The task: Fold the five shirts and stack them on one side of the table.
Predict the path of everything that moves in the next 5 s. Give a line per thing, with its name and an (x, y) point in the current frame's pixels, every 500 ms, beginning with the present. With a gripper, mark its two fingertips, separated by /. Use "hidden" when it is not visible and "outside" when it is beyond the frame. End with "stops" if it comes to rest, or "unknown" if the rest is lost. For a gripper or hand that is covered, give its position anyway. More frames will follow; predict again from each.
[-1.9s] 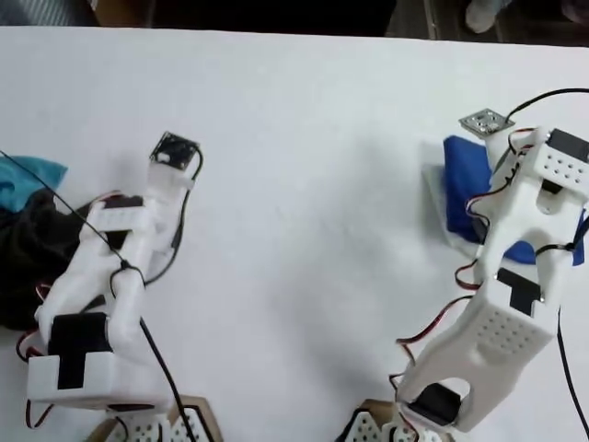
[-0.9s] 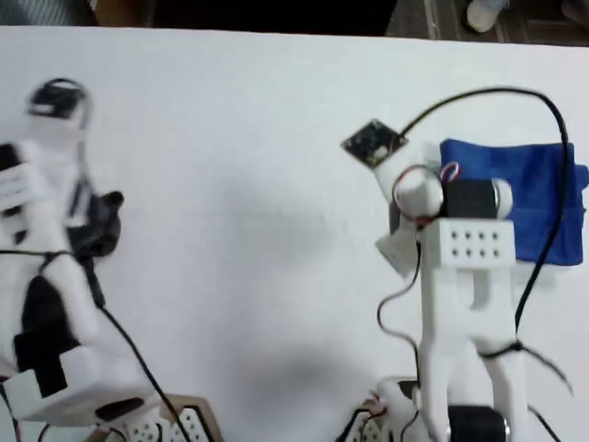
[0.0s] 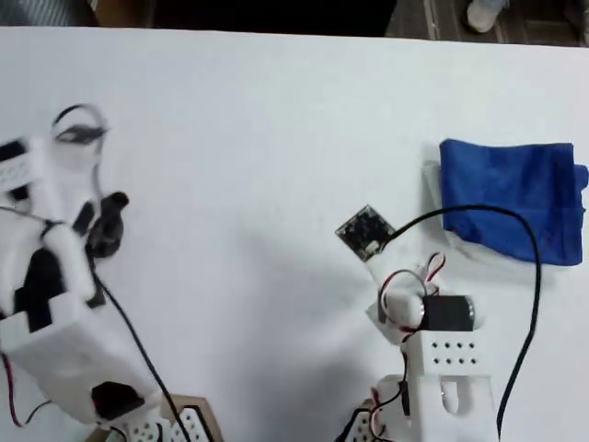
dark printed T-shirt: (44, 253) (92, 241) (140, 240) (151, 250) (172, 245) (193, 241) (204, 212) (197, 210) (189, 208) (184, 205) (246, 185)
left gripper: (87, 226)/(78, 224) (248, 196)/(241, 192) (259, 212)/(242, 198) (152, 218)/(116, 198) (174, 211)/(152, 198) (196, 204)/(188, 199) (191, 172)/(182, 166) (133, 211)/(114, 214) (75, 250)/(46, 261) (39, 290)/(2, 308) (70, 279)/(23, 285)
right gripper: (386, 322)/(416, 298) (377, 320)/(405, 300) (377, 320)/(405, 300) (377, 320)/(405, 300) (377, 320)/(405, 300) (377, 320)/(405, 300) (377, 320)/(405, 300) (321, 298)/(345, 278) (264, 276)/(286, 255) (243, 248)/(250, 241) (361, 166)/(370, 163)

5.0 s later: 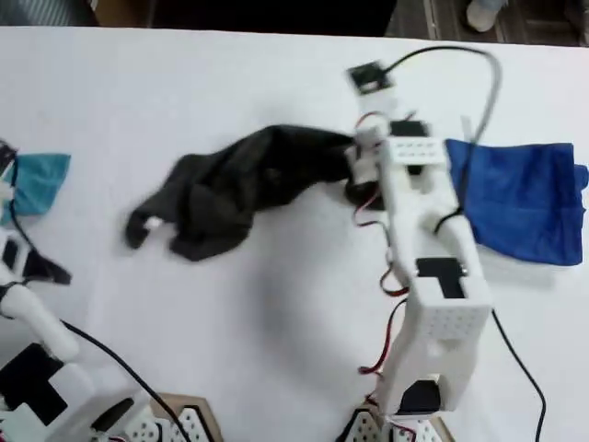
dark printed T-shirt: (246, 185) (257, 179) (264, 180) (265, 180) (263, 179) (261, 177) (259, 175) (258, 173) (260, 167) (259, 173) (268, 185)
left gripper: (70, 279)/(23, 285) (150, 224)/(103, 224) (175, 235)/(135, 234) (160, 241)/(139, 237) (153, 207)/(145, 204) (135, 190)/(128, 186) (112, 178)/(105, 175) (89, 167)/(83, 163) (95, 178)/(88, 175) (115, 210)/(108, 206) (141, 230)/(134, 226)
right gripper: (361, 166)/(370, 163) (345, 160)/(354, 157) (363, 154)/(372, 150) (366, 153)/(375, 149) (331, 163)/(357, 154) (291, 189)/(319, 177) (251, 218)/(276, 204) (212, 248)/(234, 230) (263, 184)/(270, 178) (295, 177)/(305, 170) (296, 236)/(314, 220)

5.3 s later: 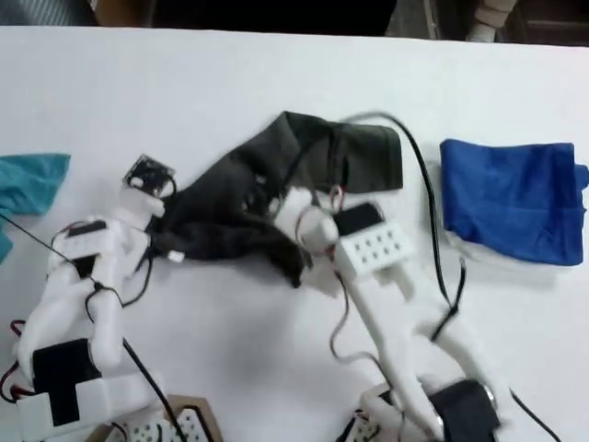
right gripper: (297, 267)/(319, 246) (298, 282)/(319, 259) (313, 235)/(326, 222) (328, 202)/(337, 195) (342, 216)/(354, 205) (343, 279)/(371, 255) (344, 282)/(373, 261) (337, 275)/(364, 250) (338, 270)/(360, 250) (340, 266)/(357, 251) (341, 262)/(354, 252)

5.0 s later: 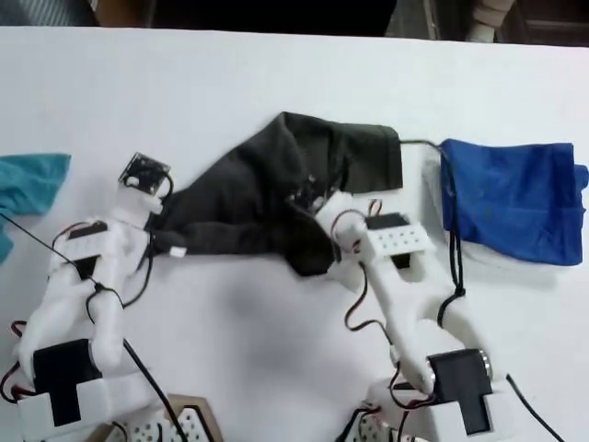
dark printed T-shirt: (281, 193) (283, 194) (285, 195) (285, 195) (286, 196) (287, 196) (284, 190) (284, 172) (292, 160) (317, 187) (316, 226)
left gripper: (154, 239)/(146, 236) (154, 239)/(146, 236) (154, 239)/(146, 236) (154, 239)/(146, 236) (154, 239)/(146, 236) (154, 239)/(146, 236) (153, 232)/(145, 229) (137, 191)/(130, 187) (107, 139)/(100, 136) (64, 128)/(55, 125) (52, 144)/(43, 141)
right gripper: (341, 262)/(353, 252) (348, 264)/(364, 251) (353, 266)/(371, 251) (354, 266)/(370, 252) (361, 259)/(371, 250) (361, 255)/(369, 248) (360, 225)/(368, 218) (391, 161)/(400, 155) (445, 99)/(454, 96) (498, 95)/(508, 92) (525, 136)/(536, 133)

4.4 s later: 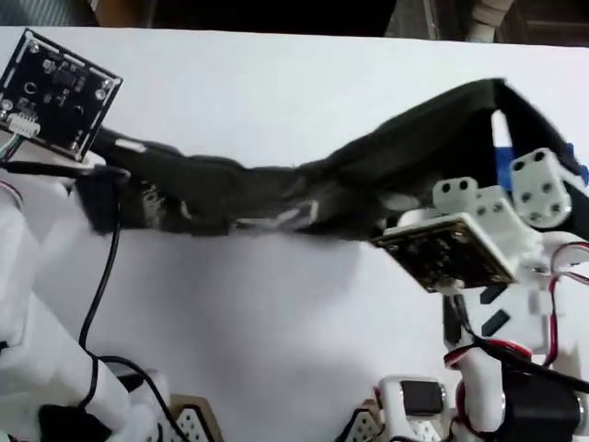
dark printed T-shirt: (318, 180) (316, 218) (314, 256) (313, 295) (322, 322) (308, 281) (293, 211) (290, 203) (296, 199) (314, 251) (315, 269)
left gripper: (66, 125)/(57, 122) (55, 141)/(45, 138) (43, 156)/(33, 153) (31, 171)/(21, 169) (8, 240)/(0, 240) (7, 168)/(0, 167) (62, 91)/(53, 88) (142, 92)/(134, 88) (115, 109)/(107, 105) (16, 159)/(7, 159) (10, 181)/(3, 183)
right gripper: (492, 87)/(502, 84) (520, 128)/(530, 125) (548, 169)/(558, 165) (575, 210)/(586, 206) (576, 262)/(587, 260) (577, 132)/(587, 127) (484, 39)/(495, 35) (439, 32)/(448, 28) (479, 29)/(489, 26) (553, 99)/(565, 94) (563, 154)/(574, 149)

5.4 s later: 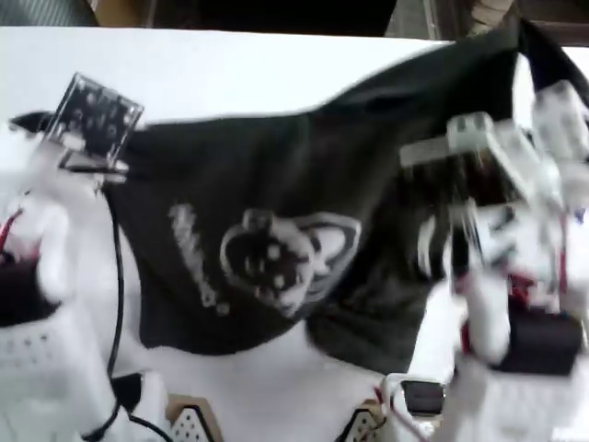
dark printed T-shirt: (304, 221) (297, 228) (290, 234) (283, 241) (285, 246) (285, 249) (285, 250) (285, 251) stops
left gripper: (23, 122)/(14, 122) (65, 143)/(57, 142) (108, 164)/(100, 161) (150, 185)/(143, 180) (156, 252)/(149, 247) (158, 285)/(151, 280) (158, 296)/(151, 291) (160, 304)/(152, 299) (160, 305)/(153, 300) (156, 295)/(142, 285) (149, 277)/(123, 259)
right gripper: (511, 29)/(523, 24) (473, 73)/(484, 68) (435, 118)/(445, 113) (398, 162)/(406, 157) (406, 242)/(414, 236) (410, 279)/(418, 274) (410, 289)/(419, 283) (411, 300)/(419, 295) (411, 308)/(420, 302) (408, 304)/(424, 292) (403, 291)/(429, 272)

